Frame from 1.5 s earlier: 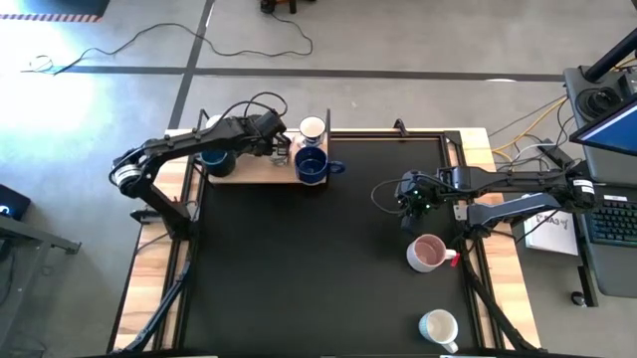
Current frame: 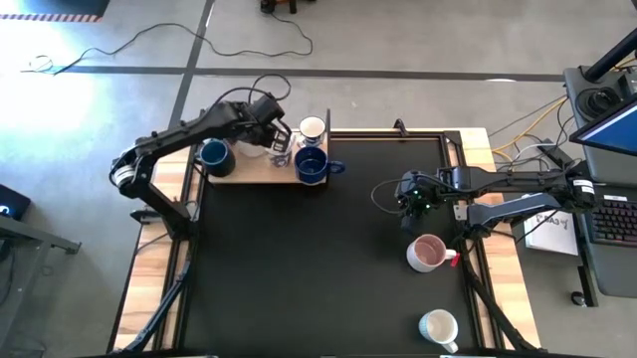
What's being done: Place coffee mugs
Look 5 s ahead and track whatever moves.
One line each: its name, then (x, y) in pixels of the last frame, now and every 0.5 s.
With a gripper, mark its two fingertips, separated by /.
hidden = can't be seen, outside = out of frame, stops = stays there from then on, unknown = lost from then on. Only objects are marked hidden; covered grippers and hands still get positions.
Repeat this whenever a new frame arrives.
white mug with blue pattern: (281, 150) hidden hidden hidden hidden (282, 138) stops
left gripper: (282, 153)/(279, 148) (279, 155)/(278, 149) (277, 157)/(276, 150) (275, 157)/(276, 149) (275, 155)/(276, 148) (274, 149)/(275, 142) (273, 146)/(274, 139) (273, 144)/(274, 137) (277, 142)/(279, 135) stops

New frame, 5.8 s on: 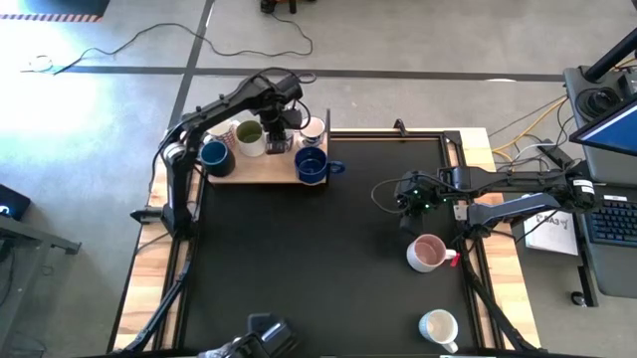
white mug with pink interior: (428, 254) (428, 254) (428, 254) (428, 254) (428, 254) (428, 254) (428, 254) (428, 254) (425, 254) (409, 253) (394, 253)
left gripper: (280, 142)/(281, 133) (284, 144)/(285, 135) (302, 189)/(302, 174) (306, 248)/(303, 231) (302, 257)/(300, 241) (298, 252)/(297, 239) (300, 256)/(299, 244) (302, 262)/(303, 250) (305, 266)/(307, 256) stops
right gripper: (410, 223)/(409, 234) (410, 223)/(409, 234) (410, 223)/(409, 234) (410, 223)/(409, 234) (405, 222)/(404, 233) (399, 220)/(398, 232) (408, 230)/(408, 241) (421, 243)/(423, 253) (426, 251)/(428, 260) (411, 248)/(413, 260) (395, 245)/(397, 260)

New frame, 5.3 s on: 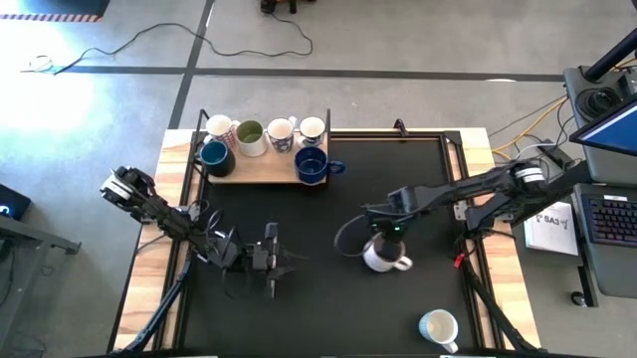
white mug with pink interior: (384, 253) (353, 248) (343, 225) (341, 218) (341, 218) (341, 218) (341, 218) (342, 216) (344, 213) (340, 208) (320, 213)
left gripper: (302, 268)/(306, 258) (293, 277)/(297, 268) (290, 274)/(294, 266) (292, 273)/(295, 265) (292, 273)/(295, 265) (292, 272)/(294, 264) (292, 272)/(294, 263) (291, 270)/(293, 262) (290, 270)/(292, 261) (283, 266)/(284, 257) (282, 265)/(282, 257)
right gripper: (386, 243)/(388, 260) (353, 237)/(353, 254) (343, 216)/(341, 232) (344, 212)/(342, 226) (355, 217)/(355, 228) (364, 219)/(366, 231) (359, 218)/(361, 231) (352, 220)/(355, 231) (347, 224)/(349, 231) (334, 224)/(334, 231) (317, 230)/(317, 237)

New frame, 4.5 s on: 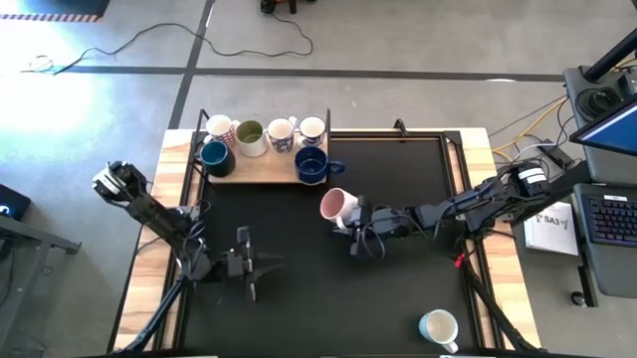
white mug with pink interior: (340, 208) (320, 213) (303, 206) (285, 203) (273, 199) (268, 191) (266, 181) (264, 175) (264, 171) stops
right gripper: (334, 224)/(334, 231) (317, 230)/(317, 237) (302, 223)/(300, 230) (284, 219)/(281, 225) (273, 212)/(270, 218) (268, 203)/(265, 209) (263, 192)/(259, 198) (259, 186)/(255, 192) stops

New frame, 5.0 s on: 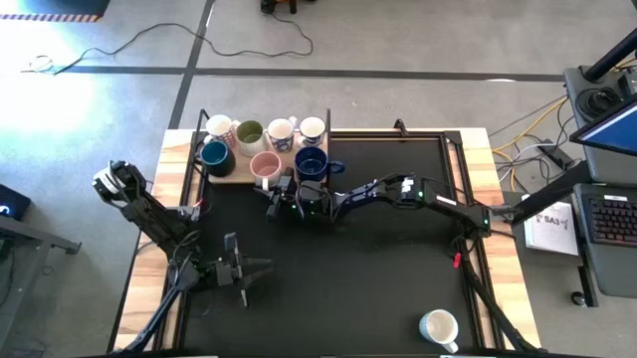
right gripper: (260, 182)/(255, 189) (262, 183)/(256, 192) (265, 182)/(257, 191) (266, 181)/(258, 189) (272, 178)/(262, 188) (273, 181)/(261, 192) (276, 183)/(265, 194) (278, 185)/(269, 196) (281, 187)/(273, 198) (296, 200)/(290, 212) (315, 204)/(311, 217)

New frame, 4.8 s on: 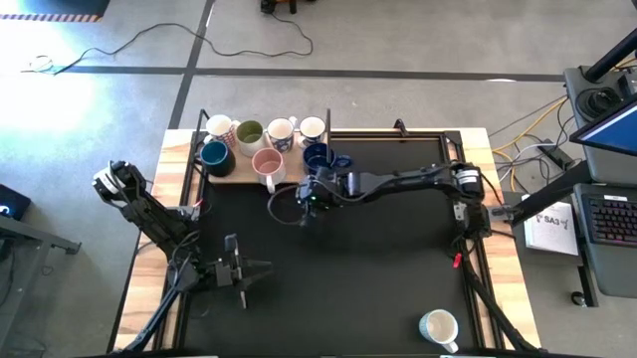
left gripper: (273, 271)/(273, 263) (272, 267)/(272, 259) (271, 264)/(270, 256) (268, 260)/(267, 253) (263, 256)/(260, 248) (261, 254)/(257, 246) (260, 245)/(255, 237) (258, 231)/(253, 224) (256, 217)/(251, 210) (261, 217)/(256, 210) (262, 213)/(258, 206)
right gripper: (308, 210)/(303, 223) (326, 195)/(322, 208) (345, 181)/(342, 194) (354, 173)/(352, 185) (348, 173)/(346, 186) (345, 172)/(343, 185) (349, 175)/(347, 187) (357, 179)/(354, 191) (365, 183)/(361, 195) stops

